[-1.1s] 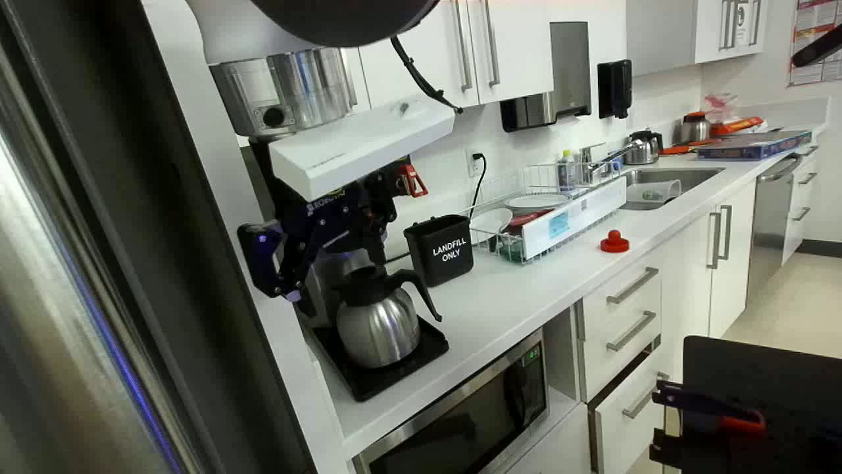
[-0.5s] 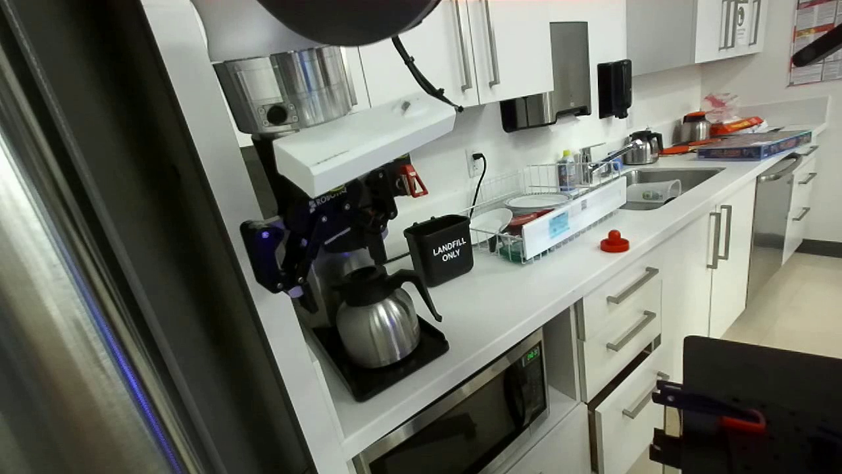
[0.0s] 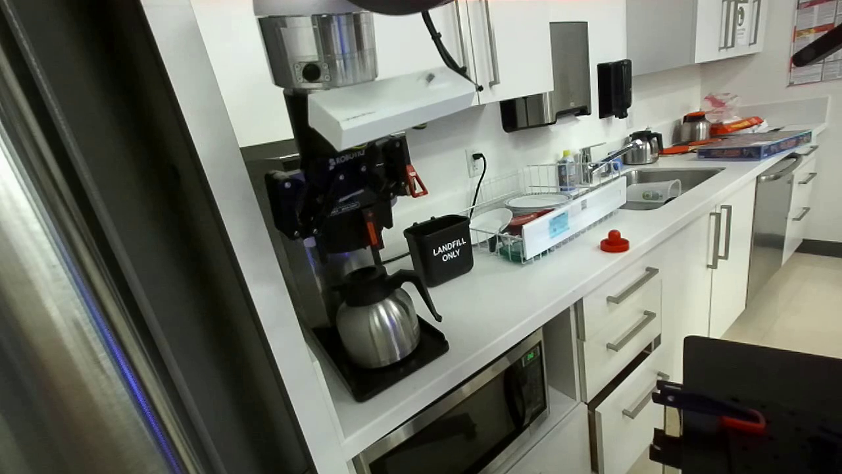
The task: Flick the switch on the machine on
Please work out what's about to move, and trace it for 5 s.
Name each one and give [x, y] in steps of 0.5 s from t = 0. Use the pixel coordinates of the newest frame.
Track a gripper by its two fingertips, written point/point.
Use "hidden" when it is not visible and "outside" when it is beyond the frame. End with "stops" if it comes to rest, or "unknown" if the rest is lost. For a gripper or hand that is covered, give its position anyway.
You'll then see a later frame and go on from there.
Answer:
gripper: [383, 224]/[323, 257] [370, 197]/[346, 208] [356, 201]/[356, 202] [359, 196]/[358, 196] [357, 185]/[357, 185] [349, 196]/[349, 196] [343, 195]/[343, 195] [336, 197]/[336, 198] stops

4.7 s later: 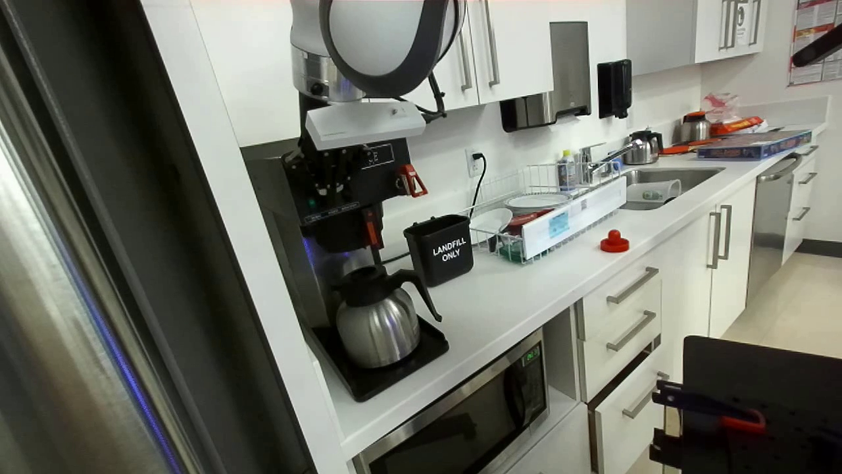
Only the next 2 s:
gripper: [331, 200]/[330, 200] [329, 189]/[329, 189] [330, 184]/[329, 184] [339, 173]/[338, 174] [360, 158]/[359, 158]

